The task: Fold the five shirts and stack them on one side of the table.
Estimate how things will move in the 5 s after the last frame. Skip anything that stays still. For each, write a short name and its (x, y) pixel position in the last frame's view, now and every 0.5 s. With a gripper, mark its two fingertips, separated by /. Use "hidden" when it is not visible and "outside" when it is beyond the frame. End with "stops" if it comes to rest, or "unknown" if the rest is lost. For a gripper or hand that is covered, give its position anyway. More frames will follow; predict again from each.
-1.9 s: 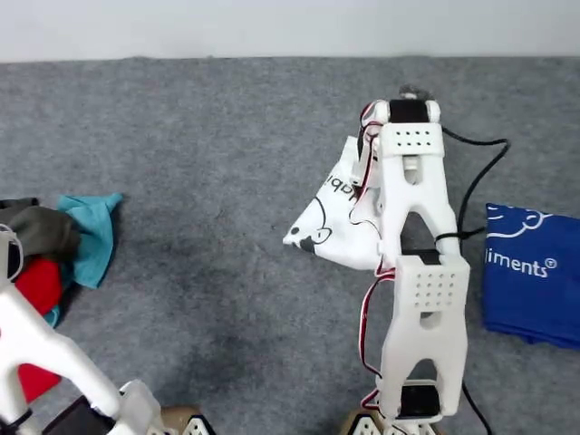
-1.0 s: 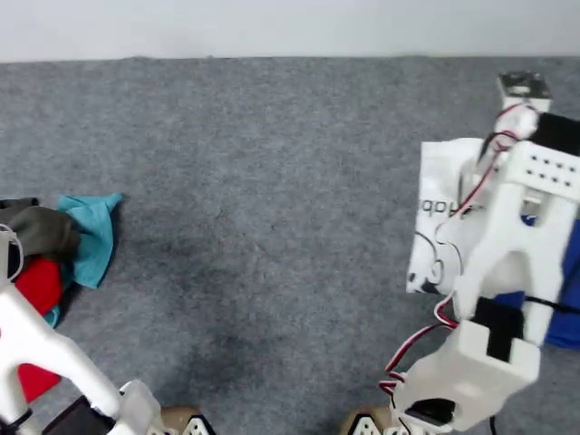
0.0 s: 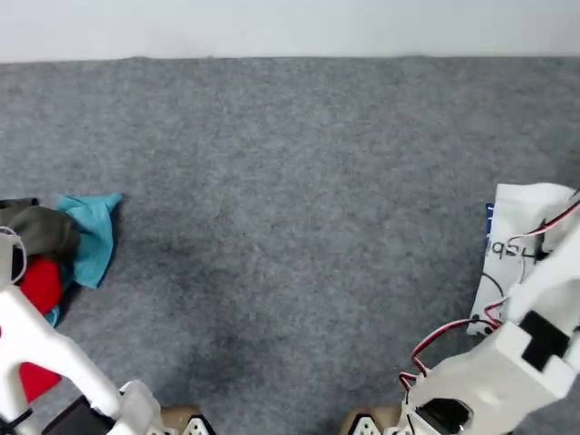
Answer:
white printed shirt: (531, 261) (536, 257) (542, 253) (544, 256) (544, 264) (545, 271) stops
right gripper: (557, 227)/(568, 231) (563, 231)/(573, 235) (569, 236)/(577, 239) (568, 241)/(577, 245) (563, 247)/(574, 251) (557, 254)/(570, 257) (538, 265)/(557, 269) (538, 264)/(562, 266) (558, 249)/(578, 254) (518, 276)/(542, 281) (503, 295)/(526, 299)

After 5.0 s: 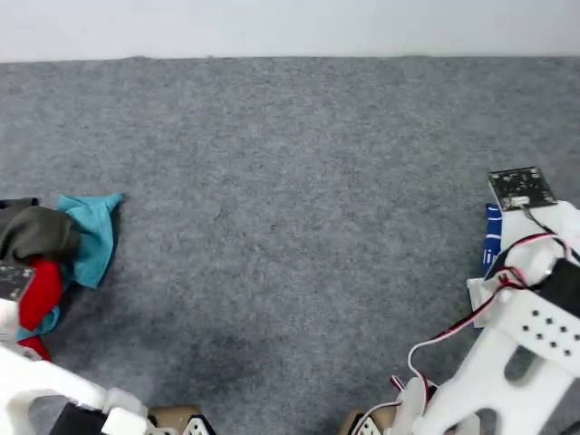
red shirt: (27, 324) (27, 320) (27, 315) (42, 294) (78, 247) (114, 200) (158, 193) (214, 247) (201, 254) (198, 254) (193, 256)
dark olive shirt: (33, 236) (32, 234) (32, 233) (32, 232) hidden hidden hidden (38, 210) stops
left gripper: (11, 362)/(38, 358) (12, 352)/(32, 350) (13, 342)/(26, 342) (27, 293)/(37, 297) (61, 188)/(74, 195) (96, 83)/(110, 94) (128, 66)/(144, 76) (159, 181)/(172, 186) (113, 240)/(145, 254) (101, 255)/(132, 252) (92, 258)/(113, 255)
right gripper: (503, 295)/(526, 299) (502, 296)/(525, 301) (502, 298)/(524, 303) (501, 300)/(523, 304) (499, 301)/(522, 306) (498, 303)/(520, 307) (496, 304)/(518, 308) (494, 304)/(517, 308) (401, 304)/(422, 295) (330, 277)/(352, 263) (289, 268)/(307, 248)

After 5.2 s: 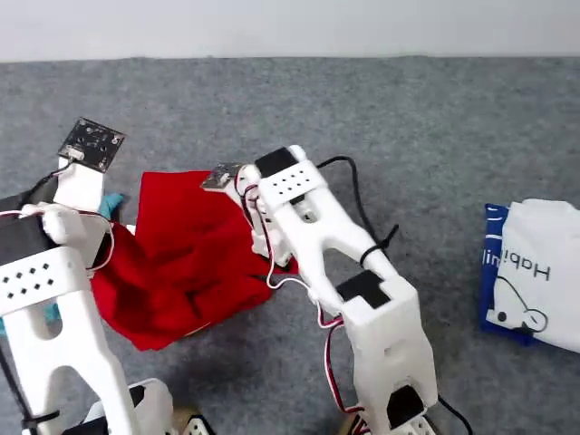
red shirt: (190, 257) (190, 257) (189, 257) (202, 236) (226, 201) (249, 166) (241, 179) (237, 188) (243, 218) (255, 263) (280, 236)
left gripper: (86, 258)/(101, 256) (87, 260)/(101, 259) (88, 262)/(100, 262) (76, 208)/(88, 211) (54, 117)/(70, 124) (32, 26)/(51, 37) (12, 37)/(23, 50) (0, 59)/(5, 73) outside outside (122, 71)/(134, 77)
right gripper: (279, 270)/(295, 247) (278, 266)/(290, 250) (276, 263)/(285, 254) (315, 223)/(325, 215) (380, 158)/(393, 148) (445, 94)/(461, 81) (489, 115)/(510, 101) (522, 151)/(547, 135) (539, 196)/(569, 179) (519, 231)/(543, 223) (469, 202)/(481, 198)

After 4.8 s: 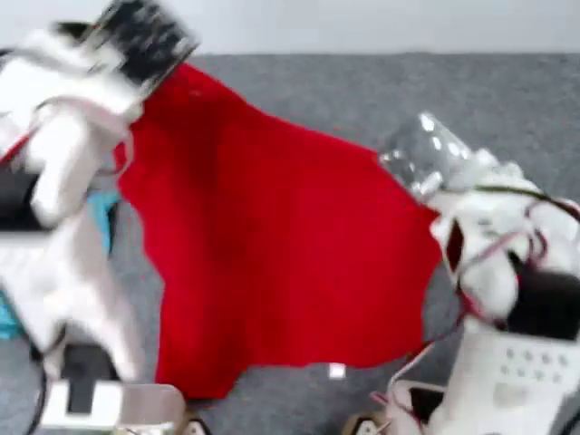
red shirt: (276, 236) (285, 236) (287, 199) (288, 178) (287, 202) (285, 226) (287, 235) (290, 239) stops
left gripper: (95, 63)/(109, 71) (161, 82)/(172, 86) (171, 56)/(182, 61) (180, 50)/(191, 54) (178, 97)/(188, 102) (171, 151)/(181, 155) (171, 218)/(181, 220) (179, 267)/(189, 268) (188, 295)/(198, 294) (195, 310)/(205, 309) (200, 317)/(211, 316)
right gripper: (480, 222)/(493, 217) (453, 172)/(464, 169) (446, 109)/(458, 103) (439, 72)/(451, 64) (428, 132)/(440, 128) (423, 198)/(433, 196) (423, 223)/(433, 221) (432, 230)/(442, 227) (437, 233)/(447, 230) (439, 234)/(449, 232) (442, 235)/(452, 233)

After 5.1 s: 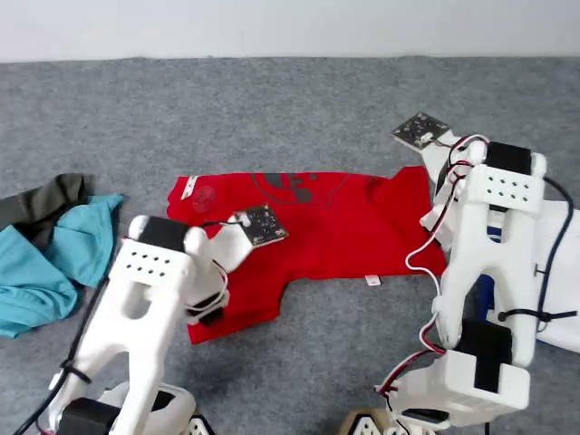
left gripper: (201, 319)/(212, 317) (198, 325)/(209, 323) (196, 331)/(207, 329) (194, 331)/(207, 335) (192, 331)/(208, 346) (175, 254)/(210, 267) (184, 220)/(212, 226) (187, 204)/(205, 206) (170, 189)/(187, 190) (158, 172)/(179, 174) outside
right gripper: (442, 236)/(453, 233) (442, 236)/(453, 233) (442, 236)/(453, 233) (442, 236)/(453, 233) (442, 236)/(453, 233) (426, 208)/(441, 205) (406, 198)/(422, 194) (401, 195)/(416, 193) (406, 181)/(421, 179) (369, 177)/(385, 171) (299, 222)/(315, 210)

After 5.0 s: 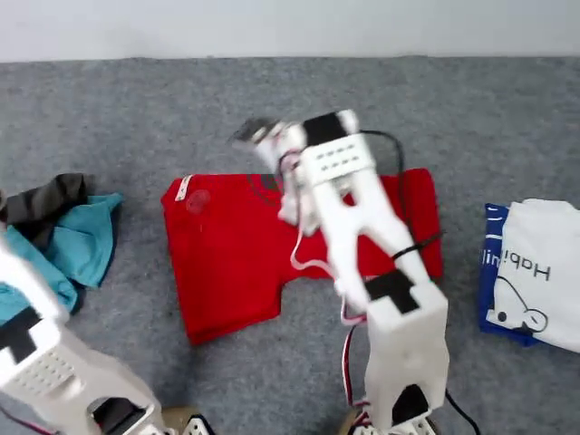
red shirt: (292, 240) (292, 240) (292, 240) (291, 242) (295, 237) (298, 231) (302, 225) stops
right gripper: (299, 222)/(315, 210) (225, 308)/(238, 286) (205, 343)/(220, 317) (205, 328)/(211, 319) (208, 284)/(214, 276) (211, 240)/(218, 232) (223, 210)/(230, 203) (230, 200)/(237, 193) (228, 210)/(239, 200) (232, 215)/(249, 200) (214, 212)/(232, 196)

